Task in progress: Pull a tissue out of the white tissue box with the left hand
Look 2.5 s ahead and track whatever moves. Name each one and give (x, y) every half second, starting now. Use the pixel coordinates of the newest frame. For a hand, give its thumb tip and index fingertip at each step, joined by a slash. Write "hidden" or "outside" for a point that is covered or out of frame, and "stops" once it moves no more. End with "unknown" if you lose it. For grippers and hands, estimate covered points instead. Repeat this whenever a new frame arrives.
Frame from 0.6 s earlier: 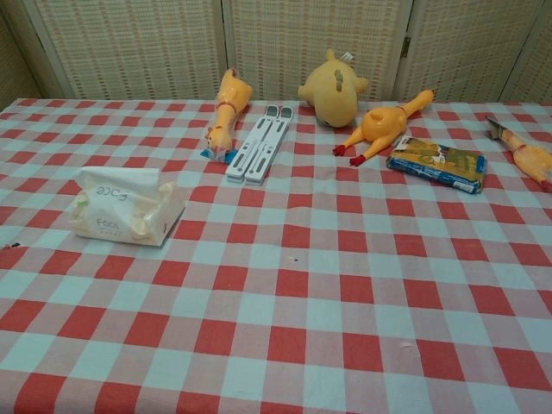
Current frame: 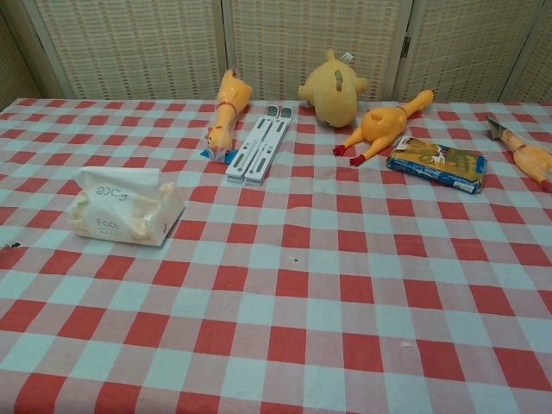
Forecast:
white tissue: (119, 184) (119, 184) (117, 183) (109, 175) (71, 149) (10, 150)
left robot hand: outside (38, 201)/(70, 157) (65, 182)/(86, 152) (60, 158)/(69, 152) (14, 107)/(24, 103) outside

